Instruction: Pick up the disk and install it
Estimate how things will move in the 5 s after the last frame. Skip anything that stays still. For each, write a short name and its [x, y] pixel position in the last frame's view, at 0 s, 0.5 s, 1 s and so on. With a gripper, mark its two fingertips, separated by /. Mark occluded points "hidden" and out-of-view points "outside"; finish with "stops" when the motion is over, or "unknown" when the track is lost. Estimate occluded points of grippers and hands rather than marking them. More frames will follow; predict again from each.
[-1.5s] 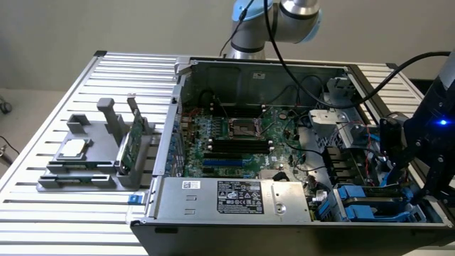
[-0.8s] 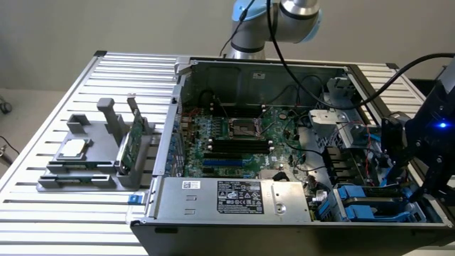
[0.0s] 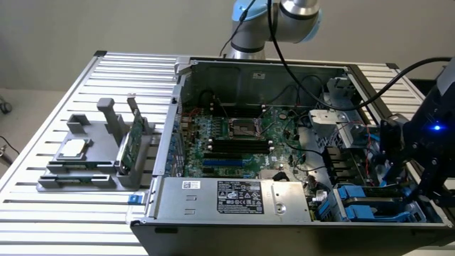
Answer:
gripper: [408, 203]/[389, 183] [406, 202]/[388, 182] [407, 201]/[389, 182] [404, 199]/[390, 184] [399, 197]/[390, 187] [395, 195]/[389, 189] [393, 195]/[388, 188] [400, 189]/[394, 183] [402, 187]/[396, 181] [397, 187]/[391, 181] [396, 187]/[391, 181]

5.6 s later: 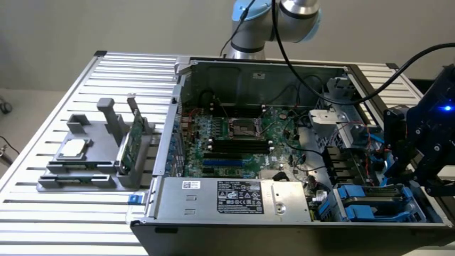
gripper: [396, 187]/[391, 181] [396, 187]/[390, 181] [393, 190]/[388, 184] [391, 192]/[386, 186] [389, 193]/[384, 187] [387, 193]/[382, 187] [386, 192]/[381, 186] [388, 194]/[380, 183] [392, 192]/[384, 181] [397, 194]/[389, 183] [398, 193]/[390, 182]

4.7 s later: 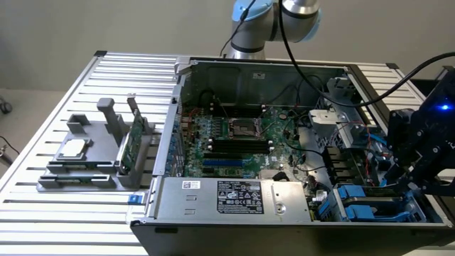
gripper: [398, 194]/[390, 183] [398, 194]/[390, 182] [398, 194]/[391, 183] [396, 194]/[389, 183] [393, 189]/[390, 186] [393, 189]/[390, 185] [390, 189]/[387, 185] [383, 189]/[381, 185] stops

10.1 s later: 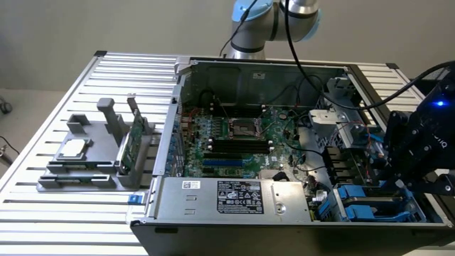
gripper: [386, 193]/[382, 184] [387, 190]/[382, 181] [377, 188]/[372, 179] [368, 188]/[364, 179] [368, 188]/[364, 179] [368, 188]/[364, 179] [368, 188]/[364, 178] [367, 182]/[362, 173] [370, 175]/[366, 167] [375, 173]/[371, 164] [379, 172]/[375, 163]

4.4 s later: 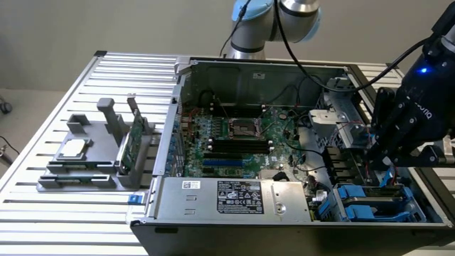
gripper: [374, 173]/[370, 164] [379, 172]/[374, 163] [381, 172]/[377, 163] [380, 169]/[378, 165] [379, 170]/[377, 167] [378, 176]/[376, 172] [377, 183]/[375, 179] [376, 186]/[374, 182] stops

